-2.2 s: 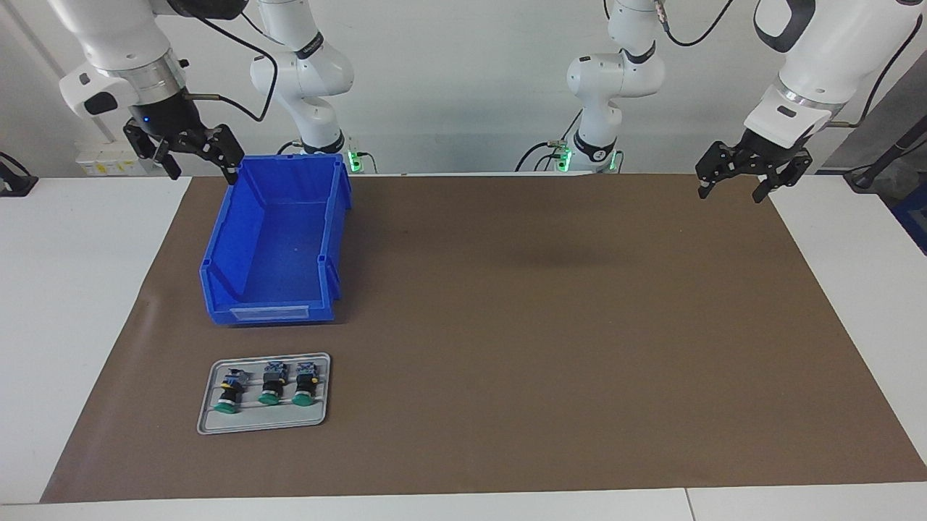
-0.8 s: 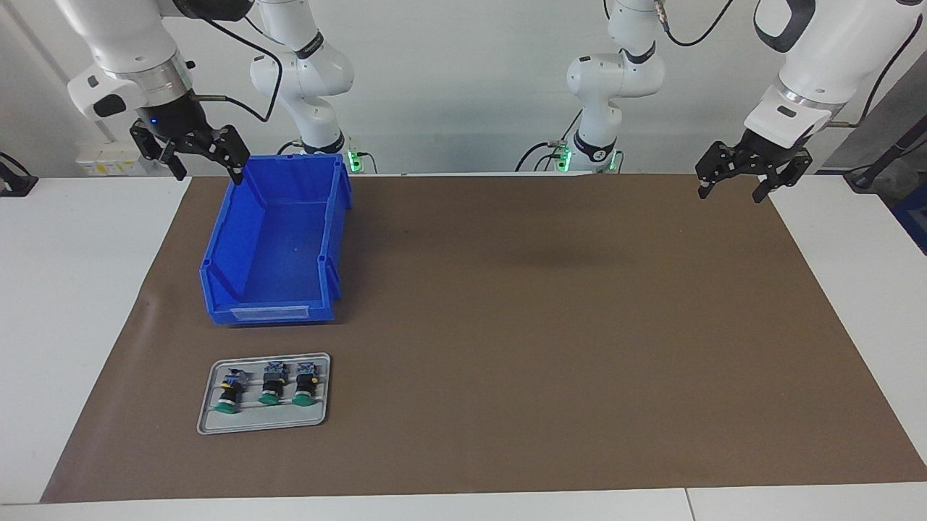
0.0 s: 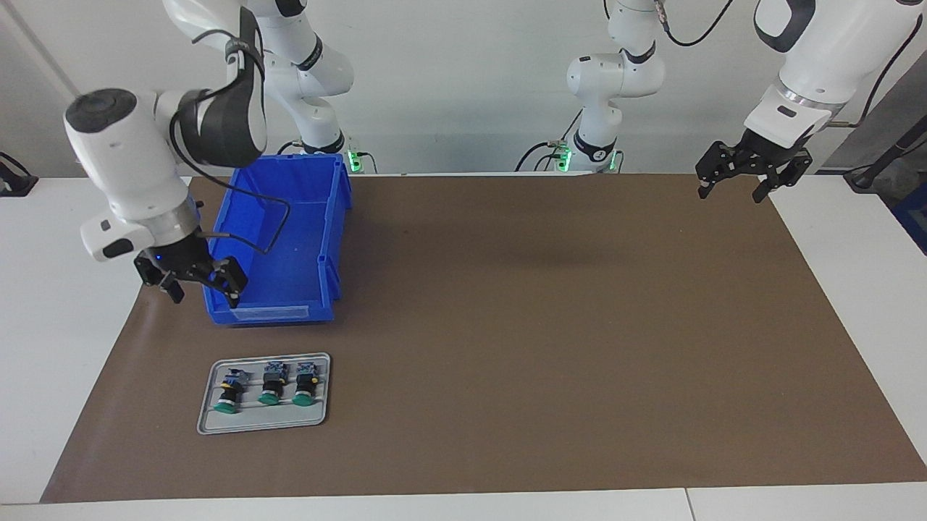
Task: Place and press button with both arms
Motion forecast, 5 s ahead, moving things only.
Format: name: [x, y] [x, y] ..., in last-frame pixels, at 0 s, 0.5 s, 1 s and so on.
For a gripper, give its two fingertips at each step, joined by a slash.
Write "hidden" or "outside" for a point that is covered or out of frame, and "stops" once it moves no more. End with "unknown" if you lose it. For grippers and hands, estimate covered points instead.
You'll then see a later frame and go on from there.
green-capped push button: [272, 384] [272, 384] [272, 384] [272, 384] [272, 384] [269, 383] [286, 369] [388, 334] [482, 296] [508, 291] [505, 295]
robot's right gripper: [181, 299]/[233, 304] [225, 378]/[272, 379] [251, 385]/[297, 384] [250, 385]/[291, 383] [256, 385]/[289, 384] [262, 385]/[282, 385] [278, 370]/[293, 380] [391, 333]/[395, 349] [489, 289]/[490, 304] [507, 292]/[507, 306] [506, 286]/[510, 305]

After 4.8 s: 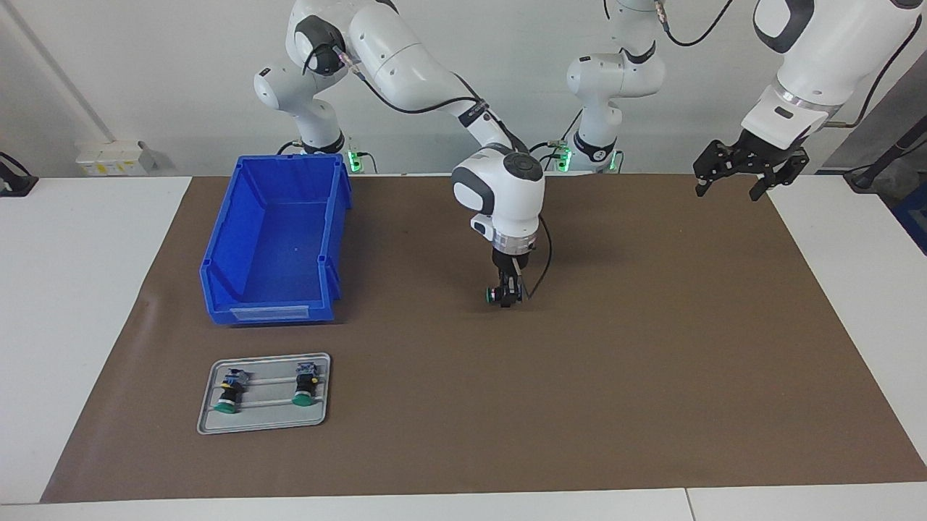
robot's left gripper: [702, 191]/[753, 194] [697, 192]/[749, 199] [649, 195]/[698, 218] [584, 197]/[618, 229] [523, 242]/[544, 274] [497, 276]/[511, 306] [489, 288]/[500, 316] [489, 289]/[499, 315] [490, 283]/[500, 310] stops
robot's right gripper: [504, 292]/[505, 306] [504, 271]/[508, 299] [432, 253]/[440, 283] [313, 234]/[329, 264] [225, 208]/[268, 226] [156, 184]/[208, 194] [169, 183]/[221, 191] [171, 183]/[223, 191] [171, 183]/[224, 191] [174, 179]/[226, 187] [181, 179]/[234, 186]

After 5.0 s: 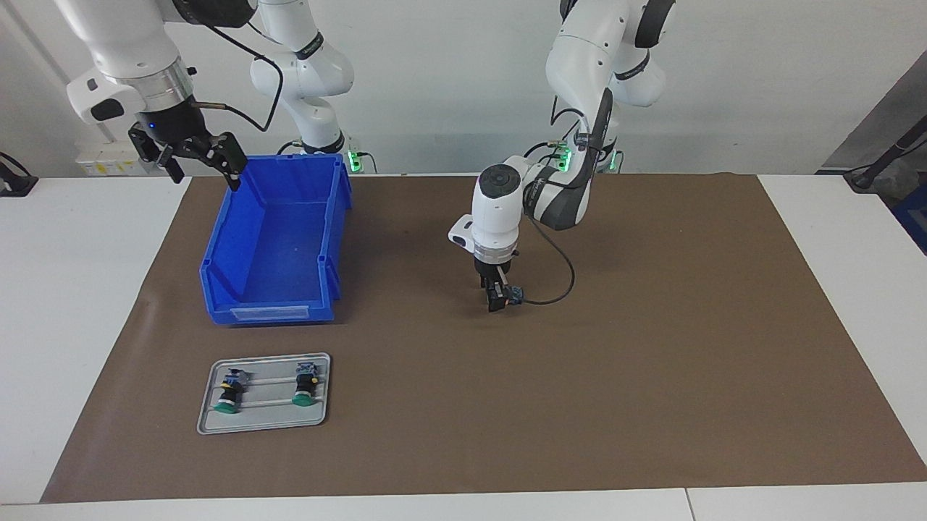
green-capped push button: [505, 295] [509, 295] [538, 295] [573, 294] [567, 290] [560, 284] [552, 277] [545, 269] stops
robot's left gripper: [484, 287]/[492, 310] [486, 293]/[491, 307] [507, 293]/[514, 307] [556, 290]/[565, 305] [554, 286]/[564, 301] [541, 278]/[551, 293] [537, 266]/[545, 281] [538, 257]/[545, 271] [545, 253]/[558, 277] [572, 248]/[583, 273] [605, 239]/[617, 265]

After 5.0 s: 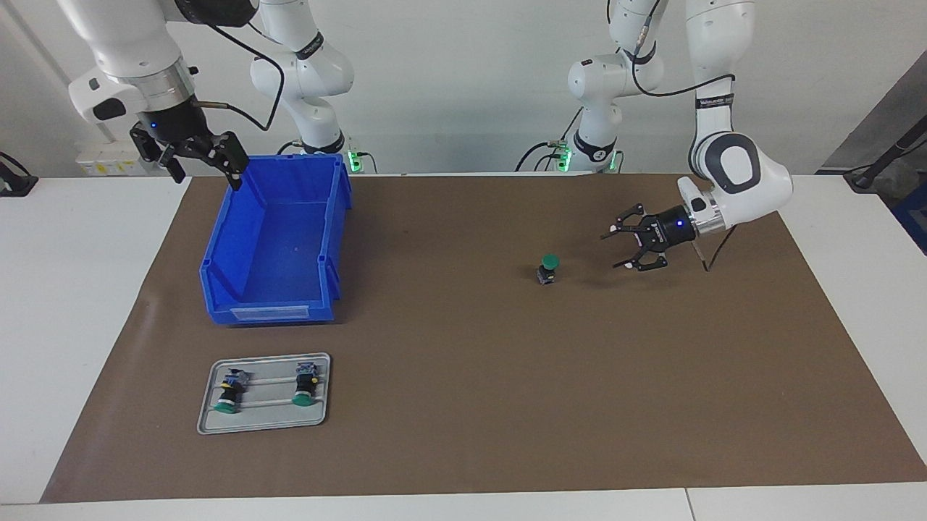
robot's left gripper: [604, 239]/[615, 266] [621, 239]/[627, 250] [625, 243]/[625, 243] [616, 244]/[616, 244] [581, 245]/[581, 246] [556, 259]/[557, 259] [551, 268]/[551, 268] [554, 266]/[555, 266] [581, 252]/[608, 256] [656, 228]/[699, 227] [693, 202]/[741, 200]

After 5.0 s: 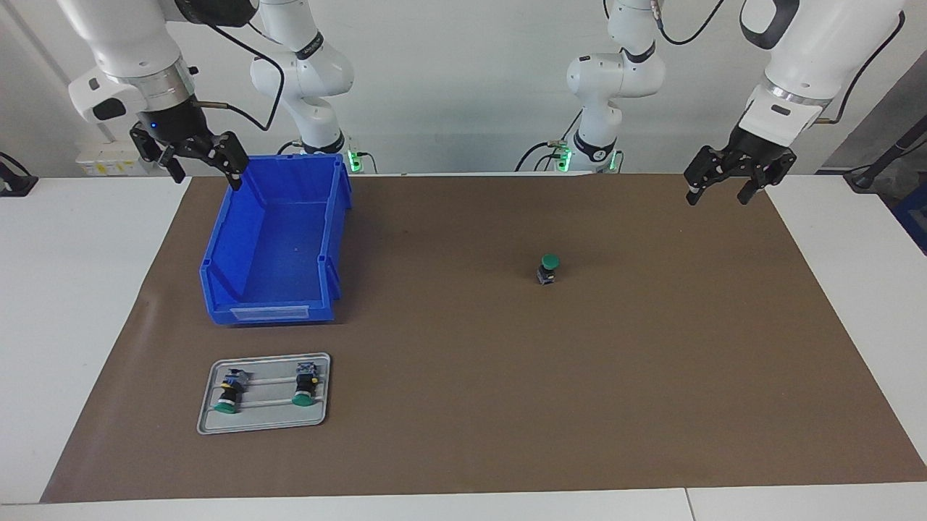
robot's left gripper: [695, 200]/[743, 198] [693, 180]/[742, 179] stops
robot's right gripper: [183, 179]/[235, 186] [183, 179]/[235, 186] [183, 179]/[235, 186] [183, 179]/[235, 186] [183, 179]/[235, 186] [183, 179]/[235, 186] [183, 179]/[235, 186] [183, 179]/[235, 186] [257, 186]/[309, 187] [452, 226]/[498, 224] [525, 242]/[563, 242]

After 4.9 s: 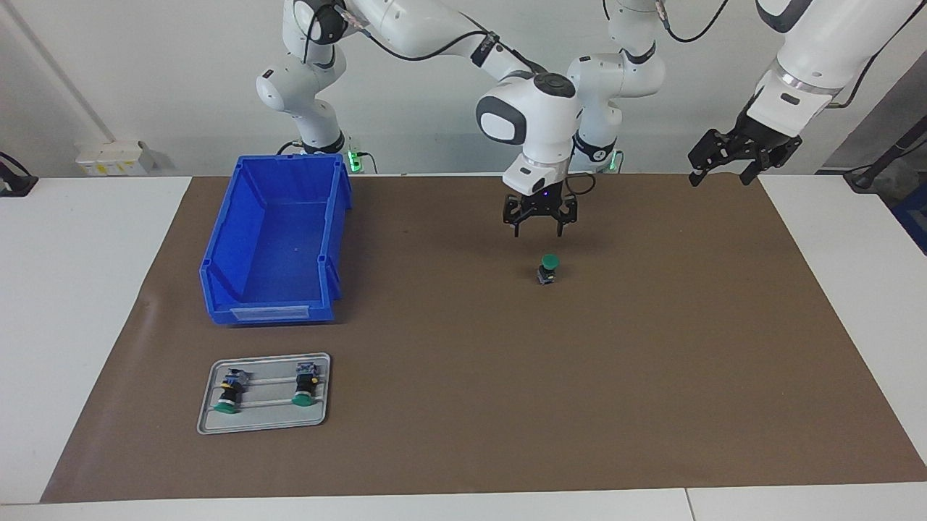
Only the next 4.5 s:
green-capped push button: [547, 269] [547, 269] [547, 269] [547, 269] [547, 269] [500, 251] [334, 238] [276, 255] [276, 268] [284, 272]
robot's right gripper: [518, 236]/[558, 236] [533, 262]/[571, 259] [535, 265]/[568, 262] [535, 268]/[561, 267] [540, 269]/[557, 268] [496, 250]/[516, 251] [318, 234]/[341, 235] [250, 255]/[272, 255] [264, 267]/[283, 267] [270, 269]/[294, 269]

